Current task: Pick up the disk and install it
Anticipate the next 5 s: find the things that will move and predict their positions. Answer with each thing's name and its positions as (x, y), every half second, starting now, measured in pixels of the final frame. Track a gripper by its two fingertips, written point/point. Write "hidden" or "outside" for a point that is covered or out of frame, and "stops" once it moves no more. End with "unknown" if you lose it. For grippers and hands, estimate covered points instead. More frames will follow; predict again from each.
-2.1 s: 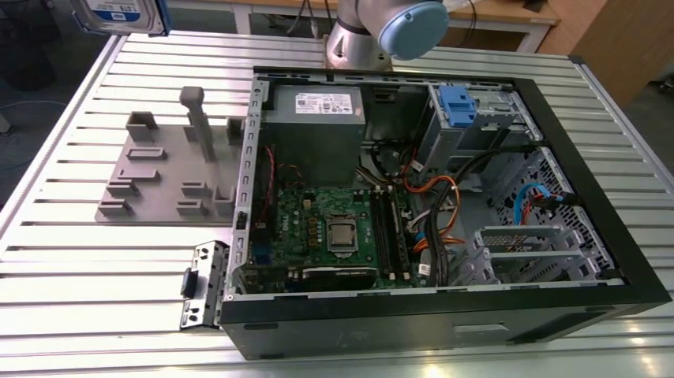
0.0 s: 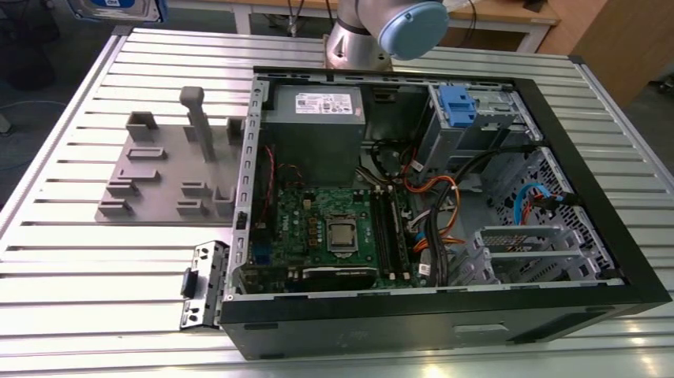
hard disk in blue caddy: (116, 8) (121, 8) (126, 8) (132, 8) (140, 9) (147, 10) (152, 10) (157, 10) (162, 10) (168, 11) (175, 11)

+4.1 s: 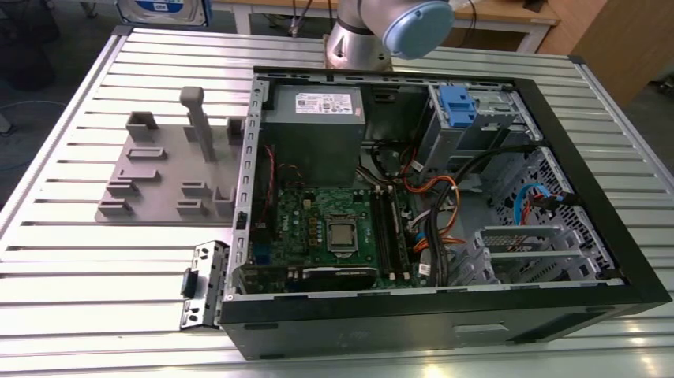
hard disk in blue caddy: (163, 11) (170, 11) (176, 11) (183, 11) (189, 11) (195, 12) (202, 12) (210, 12) (217, 13) (226, 13) (235, 14)

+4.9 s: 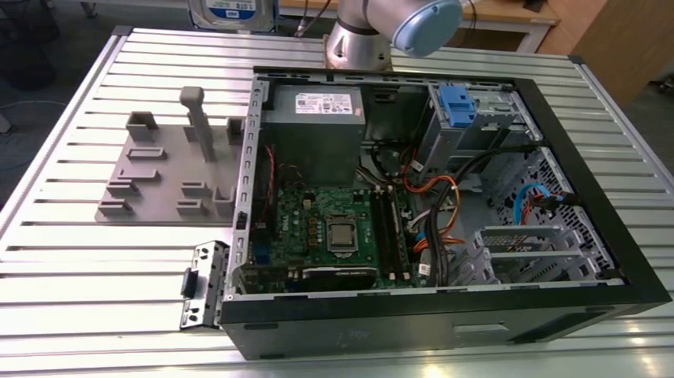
hard disk in blue caddy: (234, 14) (242, 14) (250, 14) (257, 15) (264, 15) (271, 15) (278, 15) (285, 16) (294, 16) (301, 16) (309, 17)

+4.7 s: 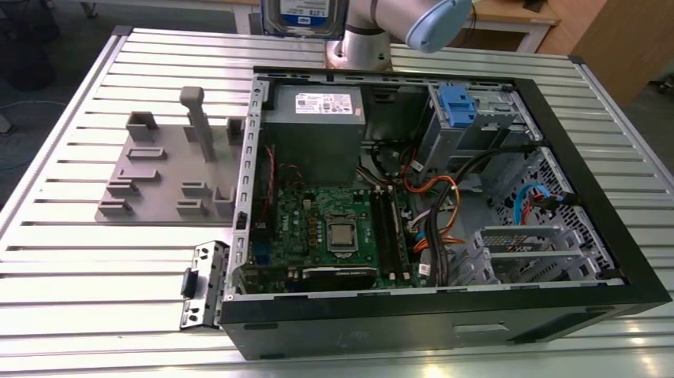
hard disk in blue caddy: (304, 17) (312, 17) (317, 18) (320, 20) (322, 21) (325, 22) (327, 24) (329, 25) (332, 27) (334, 29) (337, 30)

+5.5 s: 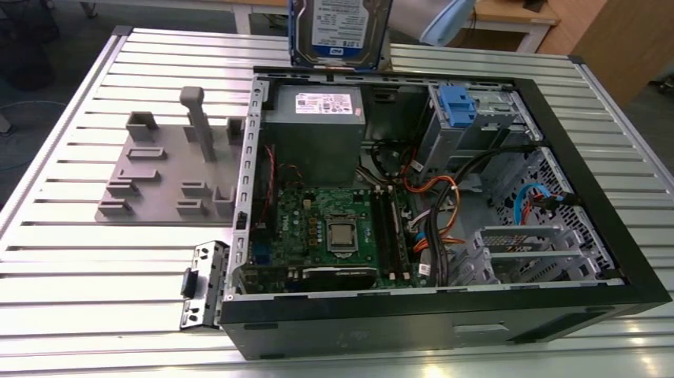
hard disk in blue caddy: (340, 31) (343, 33) (346, 34) (349, 35) (352, 36) (354, 37) (357, 39) (359, 40) (361, 41) stops
gripper: outside outside outside outside outside outside outside/(342, 3) outside/(344, 6) outside/(345, 10) outside/(347, 13) (347, 1)/(349, 16)

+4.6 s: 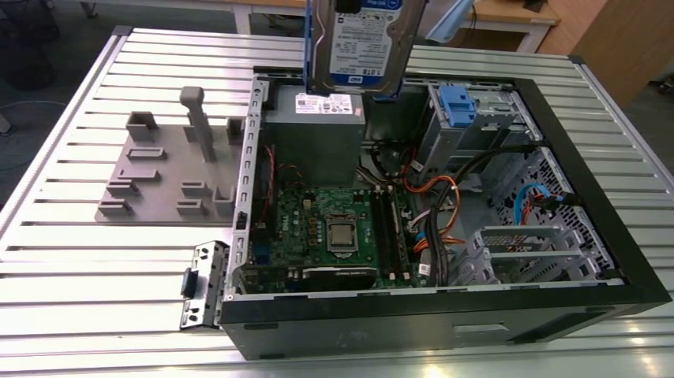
hard disk in blue caddy: (363, 43) (366, 45) (368, 46) (370, 48) (372, 49) (375, 51) (377, 53) (380, 54) (382, 56) (385, 58) (388, 61)
gripper: outside/(347, 13) (347, 1)/(349, 17) (349, 4)/(351, 20) (351, 7)/(353, 23) (353, 11)/(355, 27) (356, 15)/(358, 31) (358, 17)/(360, 34) (360, 20)/(362, 37) (362, 22)/(365, 40) (365, 25)/(367, 43) (367, 28)/(369, 45)

